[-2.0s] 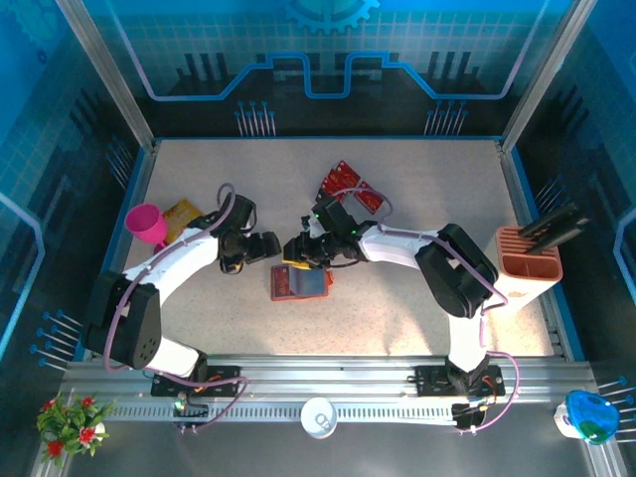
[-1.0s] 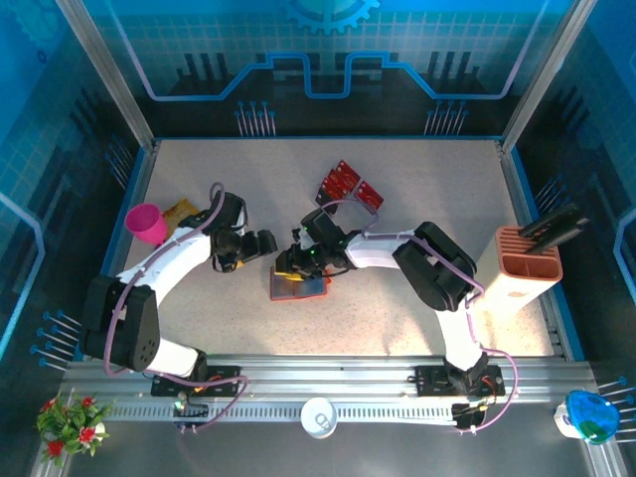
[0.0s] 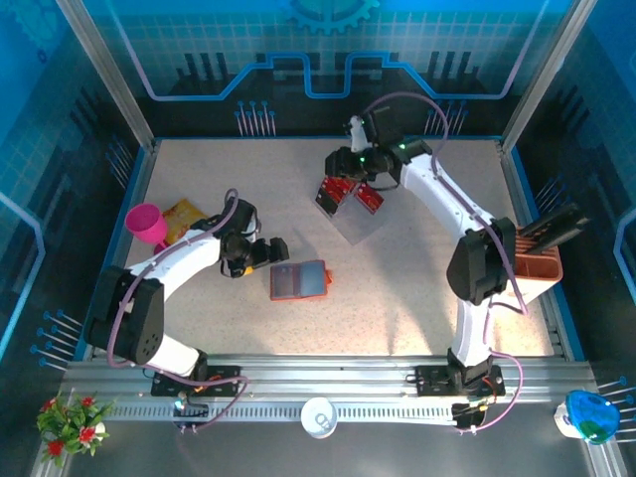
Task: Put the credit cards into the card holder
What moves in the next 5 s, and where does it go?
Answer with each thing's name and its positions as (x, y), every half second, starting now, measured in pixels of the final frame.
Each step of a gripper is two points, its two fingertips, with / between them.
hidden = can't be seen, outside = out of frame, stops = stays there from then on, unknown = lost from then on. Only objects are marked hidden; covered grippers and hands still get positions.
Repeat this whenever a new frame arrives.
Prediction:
black credit card: (326, 202) (326, 202) (326, 202) (326, 202) (322, 197) (318, 191) (315, 198) (308, 237) (301, 262) (300, 265) (301, 269)
robot's left gripper: (253, 269)/(284, 259) (252, 270)/(283, 261) (252, 271)/(283, 261) (252, 270)/(283, 260) (252, 271)/(283, 261) (252, 271)/(283, 261) (249, 270)/(281, 262) (250, 287)/(283, 282) (246, 289)/(280, 286) (245, 292)/(278, 289) (243, 294)/(277, 291)
robot's right gripper: (326, 172)/(337, 175) (326, 192)/(334, 191) (328, 203)/(335, 200) (327, 201)/(334, 198) (327, 201)/(330, 200) (324, 201)/(325, 200) (315, 181)/(315, 181) (319, 242)/(319, 242) (306, 267)/(306, 267) stops

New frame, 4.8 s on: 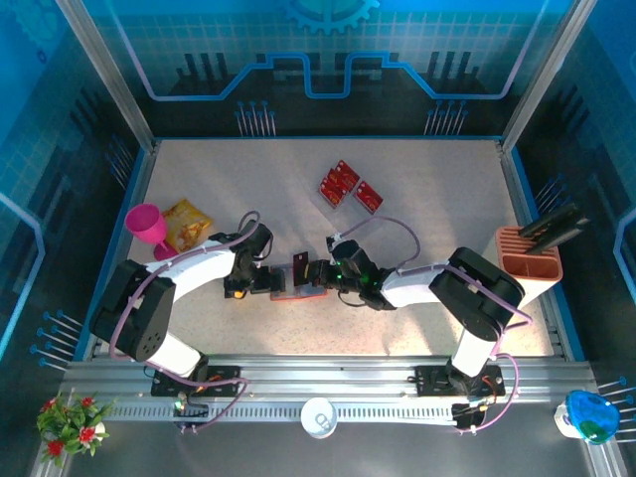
black credit card: (301, 269) (300, 269) (299, 275) (297, 279) (299, 282) (293, 282) (287, 282) (284, 283) (281, 283) stops
robot's left gripper: (243, 294)/(277, 291) (243, 294)/(277, 291) (242, 294)/(276, 292) (242, 294)/(276, 292) (242, 294)/(276, 292) (242, 295)/(276, 292) (244, 289)/(278, 286) (233, 280)/(267, 270) (230, 295)/(263, 285) stops
robot's right gripper: (308, 271)/(308, 271) (307, 271)/(307, 271) (307, 277)/(307, 277) (304, 280)/(305, 280) (307, 286)/(308, 286) (302, 286)/(302, 286) (292, 285)/(300, 286) (297, 272)/(298, 272) (297, 280)/(297, 280) (287, 283)/(287, 283) (286, 283)/(286, 283)

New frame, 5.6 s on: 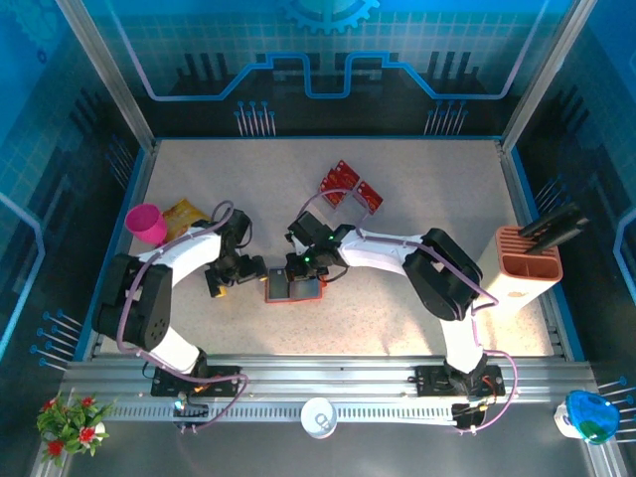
orange card holder: (294, 283) (294, 283) (294, 283) (294, 283) (297, 283) (310, 283) stops
black credit card: (278, 283) (278, 283) (278, 283) (278, 283) (281, 283) (294, 283) stops
robot's left gripper: (226, 292)/(259, 280) (228, 295)/(261, 284) (228, 294)/(261, 283) (239, 268)/(271, 257) (245, 264)/(276, 252) (256, 264)/(286, 251) (265, 269)/(293, 254) (270, 269)/(298, 254) (274, 272)/(302, 257) (277, 273)/(305, 259) (278, 275)/(308, 264)
robot's right gripper: (291, 278)/(291, 278) (290, 279)/(291, 279) (296, 272)/(300, 272) (314, 266)/(330, 265) (326, 277)/(326, 277) (340, 275)/(347, 274) (332, 272)/(333, 272) (325, 282)/(326, 282) (329, 288)/(329, 288) stops

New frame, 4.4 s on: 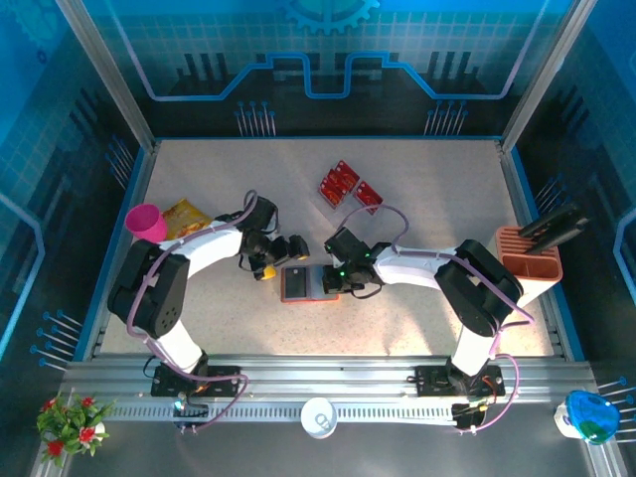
black credit card: (295, 282) (295, 282) (295, 282) (298, 281) (301, 278) (305, 275) (307, 275) (308, 275) (308, 275) hidden hidden
robot's left gripper: (277, 273)/(305, 258) (278, 275)/(307, 263) (279, 275)/(310, 266) (284, 276)/(315, 268) (298, 263)/(326, 253) (303, 261)/(330, 250) stops
robot's right gripper: (328, 288)/(328, 288) (328, 288)/(328, 288) (327, 288)/(328, 288) (327, 288)/(327, 288) (327, 288)/(327, 288) (334, 281)/(340, 281) (347, 285)/(360, 285) (346, 282)/(349, 282) (340, 278)/(354, 279) (347, 277)/(347, 277) (333, 279)/(334, 279)

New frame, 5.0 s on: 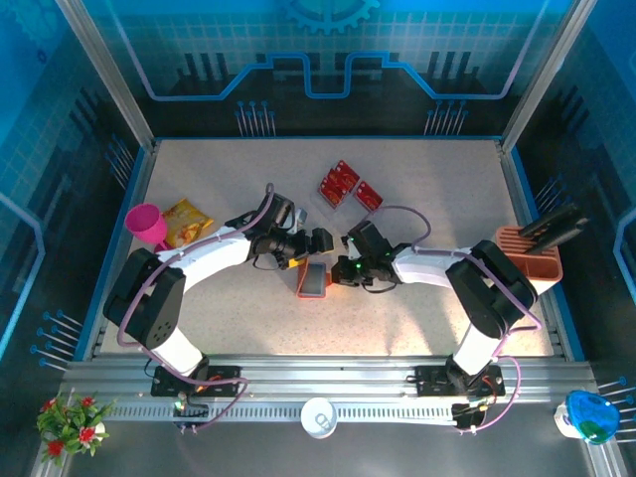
robot's left gripper: (305, 260)/(332, 250) (310, 257)/(337, 246) (317, 266)/(344, 256) (317, 266)/(345, 257) (288, 216)/(313, 200) (269, 243)/(295, 226) (272, 251)/(299, 238) (280, 267)/(311, 261) (277, 276)/(308, 274) stops
robot's right gripper: (333, 279)/(334, 279) (339, 266)/(348, 269) (369, 263)/(380, 266) (369, 267)/(379, 270) (315, 265)/(326, 265) (294, 272)/(302, 271) (318, 286)/(323, 286) (320, 286)/(322, 286) stops

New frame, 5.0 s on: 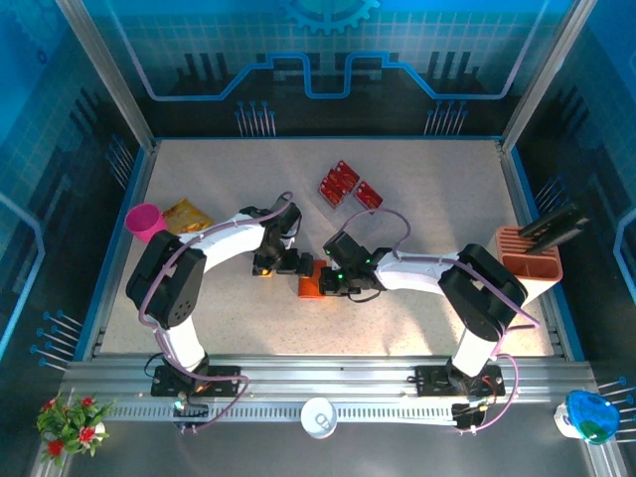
robot's right gripper: (323, 289)/(324, 289) (323, 289)/(324, 289) (341, 275)/(345, 275) (329, 272)/(340, 273) (332, 275)/(336, 275) (332, 274)/(332, 274) (326, 273)/(326, 274) (323, 275)/(324, 275) stops

